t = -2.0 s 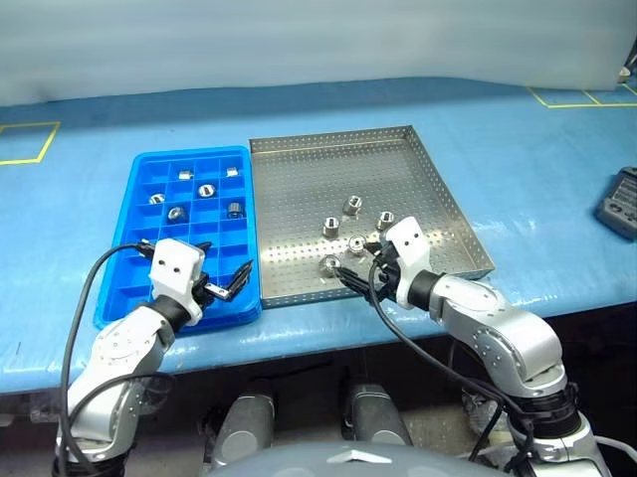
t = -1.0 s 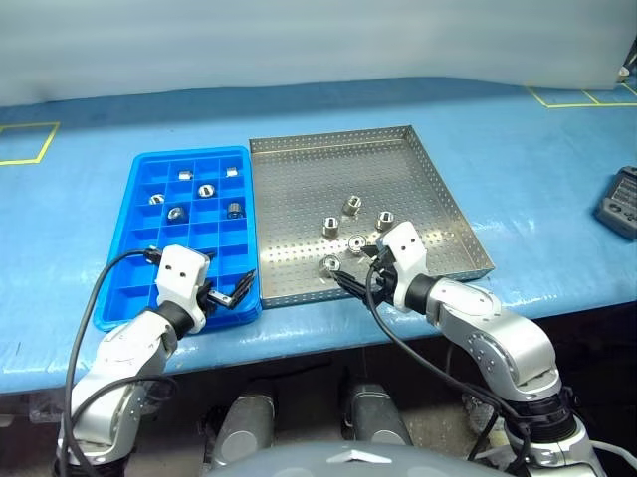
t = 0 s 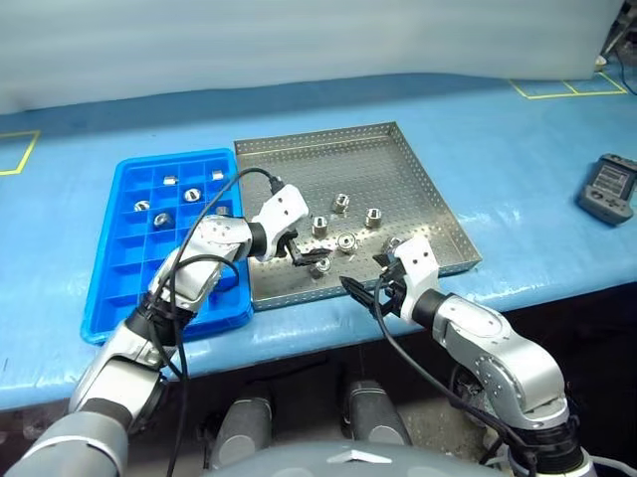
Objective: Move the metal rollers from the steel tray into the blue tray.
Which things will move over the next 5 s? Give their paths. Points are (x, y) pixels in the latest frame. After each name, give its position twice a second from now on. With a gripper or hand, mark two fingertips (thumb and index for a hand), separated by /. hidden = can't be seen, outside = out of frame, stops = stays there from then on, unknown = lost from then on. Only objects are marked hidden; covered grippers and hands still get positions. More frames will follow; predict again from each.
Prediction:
metal roller: (320, 266) (313, 260) (293, 219) hidden hidden hidden (127, 254) (122, 258) (122, 258) (132, 252) (145, 244)
metal roller: (320, 227) (315, 227) (316, 227) (320, 227) (327, 227) (325, 227) (318, 227) (315, 226) (287, 215) (201, 203) (168, 254)
metal roller: (340, 204) (336, 203) (337, 203) (341, 203) (348, 205) (346, 205) (339, 203) (334, 203) (335, 203) (343, 204) (353, 206)
metal roller: (373, 218) (368, 217) (370, 217) (374, 218) (381, 220) (379, 220) (371, 218) (366, 217) (367, 216) (376, 218) (386, 222)
left gripper: (304, 230)/(332, 250) (308, 248)/(327, 275) (285, 213)/(306, 225) (215, 210)/(238, 211) (146, 230)/(169, 229) (159, 182)/(208, 180) (280, 195)/(318, 208) (300, 216)/(323, 232) (277, 211)/(298, 218) (191, 204)/(214, 204) (157, 249)/(181, 248)
right gripper: (339, 277)/(373, 256) (336, 278)/(371, 259) (321, 272)/(355, 252) (291, 266)/(324, 241) (267, 270)/(300, 241) (279, 265)/(312, 240) (291, 265)/(325, 241) (294, 266)/(329, 242) (288, 267)/(323, 242) (265, 273)/(297, 243) (246, 287)/(274, 250)

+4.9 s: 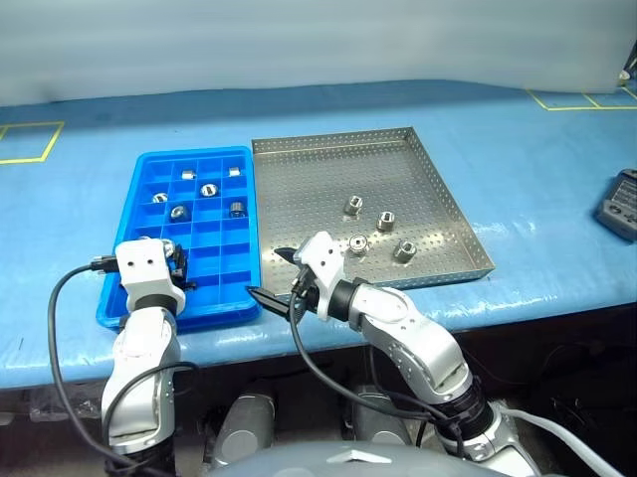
metal roller: (145, 244) (142, 246) (131, 253) (120, 260) (121, 259) (120, 260) (131, 253) (161, 236) (170, 232) (163, 236) (151, 241)
metal roller: (166, 249) (173, 267) (162, 272) (152, 277) (153, 277) (152, 278) (163, 271) (189, 257) (196, 254) (190, 257) (178, 264)
metal roller: (357, 245) (356, 245) (348, 243) (339, 242) (339, 242) (334, 236) (262, 209) (150, 262) (153, 282) hidden (138, 306)
metal roller: (353, 206) (351, 205) (342, 204) (332, 203) (333, 203) (332, 203) (343, 205) (370, 209) (377, 210) (371, 208) hidden
metal roller: (386, 222) (384, 221) (375, 219) (364, 216) (365, 216) (364, 216) (376, 219) (402, 227) (410, 229) (404, 227) (394, 223)
metal roller: (404, 251) (403, 251) (395, 248) hidden (386, 244) (385, 244) (394, 248) (420, 258) (427, 261) (421, 259) (412, 254)
left gripper: (155, 247)/(179, 246) (176, 248)/(204, 250) (247, 214)/(288, 226) (307, 216)/(347, 237) (322, 228)/(353, 255) (323, 230)/(346, 242) (253, 207)/(277, 206) (141, 261)/(167, 259) (131, 266)/(168, 262) (157, 241)/(211, 240) (219, 233)/(270, 243)
right gripper: (246, 287)/(274, 250) (252, 285)/(281, 250) (285, 275)/(318, 247) (303, 274)/(338, 249) (305, 281)/(339, 255) (293, 288)/(325, 259) (273, 286)/(304, 253) (229, 297)/(254, 253) (224, 306)/(245, 260) (265, 224)/(295, 207) (315, 189)/(359, 190)

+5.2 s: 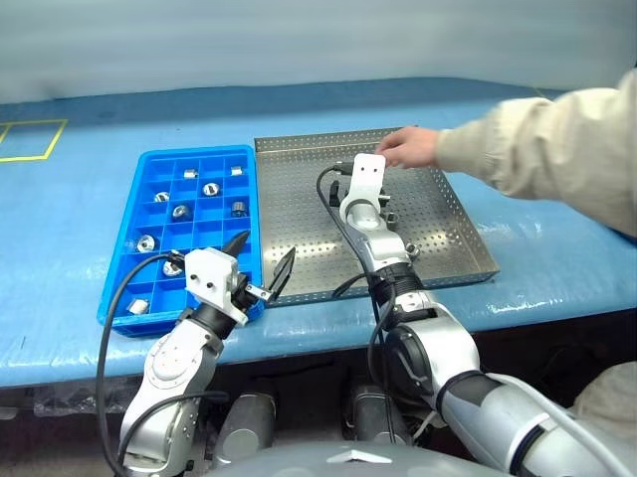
metal roller: (146, 243) (146, 243) (147, 244) (151, 241) (170, 232) (201, 219) (221, 211) (197, 221) (153, 240) (147, 243) (147, 243)
metal roller: (173, 267) (173, 267) (174, 267) (178, 265) (194, 256) (221, 245) (240, 239) (242, 238) (172, 267) stops
metal roller: (138, 306) (138, 306) (139, 306) (143, 303) (160, 292) (186, 276) (203, 266) (183, 278) (144, 302) (138, 306) (138, 306)
metal roller: hidden (347, 206) hidden (273, 200) (261, 215) (263, 218) (273, 215) (252, 226) (211, 238) (206, 240) (206, 240)
metal roller: (390, 221) (390, 221) (390, 221) (394, 223) (412, 229) (442, 241) (464, 251) (467, 251) hidden (372, 184) (345, 206)
metal roller: (409, 252) (409, 252) (409, 252) (412, 254) (427, 261) (456, 276) (477, 288) (456, 275) hidden hidden hidden
left gripper: (248, 232)/(295, 247) (260, 235)/(306, 252) (257, 236)/(302, 254) (230, 235)/(279, 246) (181, 245)/(235, 246) (161, 256)/(216, 252) (173, 250)/(228, 247) (205, 234)/(256, 237) (232, 229)/(280, 240) stops
right gripper: (334, 182)/(384, 189) (341, 199)/(377, 202) (332, 192)/(360, 193) (288, 196)/(311, 189) (251, 218)/(272, 207) (249, 220)/(271, 208) (269, 195)/(300, 185) (327, 180)/(371, 179) (382, 203)/(434, 213) (383, 212)/(436, 222) (379, 210)/(430, 220)
human hand: (378, 163)/(375, 152) (357, 195)/(346, 193) (433, 214)/(424, 206) (547, 323)/(542, 312) (614, 420)/(610, 412) outside outside (574, 307)/(570, 297) (443, 190)/(435, 183) (384, 193)/(375, 181) (352, 198)/(335, 176)

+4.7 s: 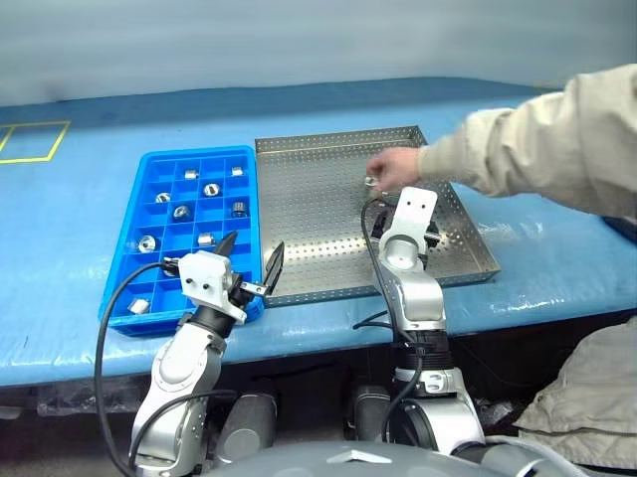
metal roller: (147, 243) (147, 243) (149, 242) (152, 240) (153, 240) (164, 234) (174, 229) (171, 230) (168, 232) (148, 243) (140, 247)
metal roller: (172, 267) (172, 267) (176, 265) (179, 264) (180, 263) (190, 259) (198, 255) (195, 256) (192, 256) (175, 266) (169, 270)
metal roller: (138, 306) (138, 306) (141, 304) (144, 302) (144, 301) (154, 295) (162, 290) (159, 291) (156, 293) (139, 306) (133, 311)
metal roller: (206, 240) (206, 240) (208, 238) (211, 237) (211, 237) (222, 234) (231, 231) (228, 232) (226, 233) (207, 239) (200, 241)
metal roller: (372, 184) (326, 221) (329, 221) (329, 221) (321, 219) (278, 220) (248, 233) (253, 245) (257, 257) (241, 262) (236, 263)
metal roller: hidden hidden (409, 253) (411, 255) (412, 255) (423, 260) (433, 263) hidden hidden hidden (395, 246)
left gripper: (237, 231)/(284, 241) (237, 232)/(284, 241) (235, 234)/(282, 244) (233, 239)/(280, 247) (225, 240)/(273, 247) (181, 253)/(234, 254) (164, 260)/(218, 259) (192, 250)/(243, 257) (219, 240)/(268, 254) (266, 244)/(309, 270) (276, 248)/(318, 273)
right gripper: (382, 212)/(435, 222) (376, 210)/(427, 220) (337, 203)/(384, 206) (319, 212)/(353, 211) (312, 218)/(334, 214) (270, 226)/(289, 215) (256, 235)/(280, 221) (300, 227)/(336, 217) (343, 220)/(391, 214) (371, 234)/(415, 233) (379, 244)/(413, 242)
human hand: (374, 190)/(367, 176) (336, 203)/(314, 177) outside outside outside outside outside outside outside outside outside

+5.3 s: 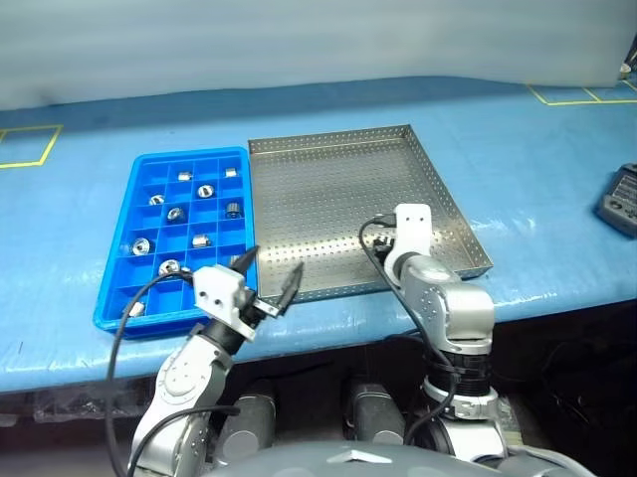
metal roller: (140, 247) (165, 235) (179, 229) (194, 223) (194, 223) (143, 246) (140, 248) (137, 248) (138, 248) (139, 248) (143, 246)
metal roller: (169, 269) (191, 258) (202, 253) (213, 248) (223, 243) hidden hidden hidden hidden (167, 270) hidden
metal roller: (134, 310) hidden hidden hidden (177, 281) (134, 309) (133, 311) (131, 312) (132, 312) stops
metal roller: (201, 241) (223, 234) (234, 230) (246, 226) (246, 227) hidden hidden hidden hidden (199, 241) (203, 240)
metal roller: (237, 263) (255, 258) (265, 256) (275, 254) (274, 253) (236, 262) hidden hidden hidden (235, 263) (238, 263)
metal roller: (385, 242) (286, 220) (261, 242) (253, 260) (246, 275) hidden hidden (192, 301) (259, 262) (325, 224) (327, 223)
left gripper: (258, 246)/(303, 262) (186, 249)/(239, 255) (179, 251)/(234, 257) (186, 244)/(241, 251) (195, 235)/(248, 243) (208, 224)/(257, 230) (232, 237)/(277, 249) (253, 249)/(294, 268) (256, 254)/(296, 273) (259, 258)/(299, 278) (226, 247)/(271, 259)
right gripper: (375, 243)/(398, 238) (277, 227)/(298, 213) (260, 232)/(286, 215) (261, 229)/(293, 210) (276, 228)/(315, 210) (339, 233)/(385, 228) (340, 235)/(386, 230) (341, 237)/(387, 232) (341, 241)/(386, 234) (340, 244)/(384, 236) (319, 225)/(360, 216)
human hand: outside outside outside outside outside (173, 188)/(164, 180) (181, 247)/(176, 241) (191, 301)/(183, 292) (263, 254)/(256, 241) (334, 207)/(329, 191) outside

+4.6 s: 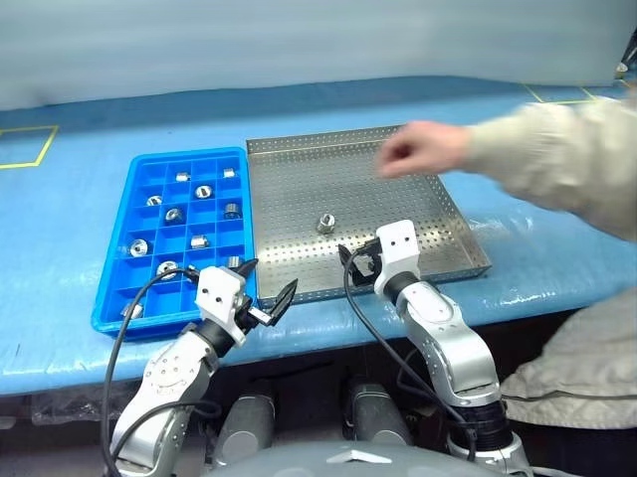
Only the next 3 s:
metal roller: (139, 248) (144, 245) (149, 242) (154, 239) (172, 231) (195, 221) (203, 218)
metal roller: (167, 270) hidden hidden hidden (196, 256) (215, 246) (221, 244)
metal roller: (132, 311) (136, 307) (140, 304) (142, 302) hidden (179, 278) (184, 275)
metal roller: (199, 241) (203, 240) (208, 238) (212, 237) (228, 232) (248, 226) (254, 224)
metal roller: (235, 263) (239, 263) (243, 262) (246, 261) (249, 259) hidden (283, 252)
metal roller: (325, 224) (327, 223) (330, 223) (314, 218) (265, 224) (235, 251) (246, 272)
left gripper: (258, 258)/(298, 278) (218, 244)/(264, 255) (194, 238)/(244, 242) (179, 246)/(229, 247) (130, 267)/(186, 257) (103, 278)/(164, 264) (129, 256)/(186, 250)
right gripper: (338, 244)/(382, 236) (315, 220)/(355, 211) (308, 210)/(341, 204) (303, 217)/(327, 212) (255, 229)/(276, 217) (224, 250)/(249, 234) (234, 252)/(269, 232)

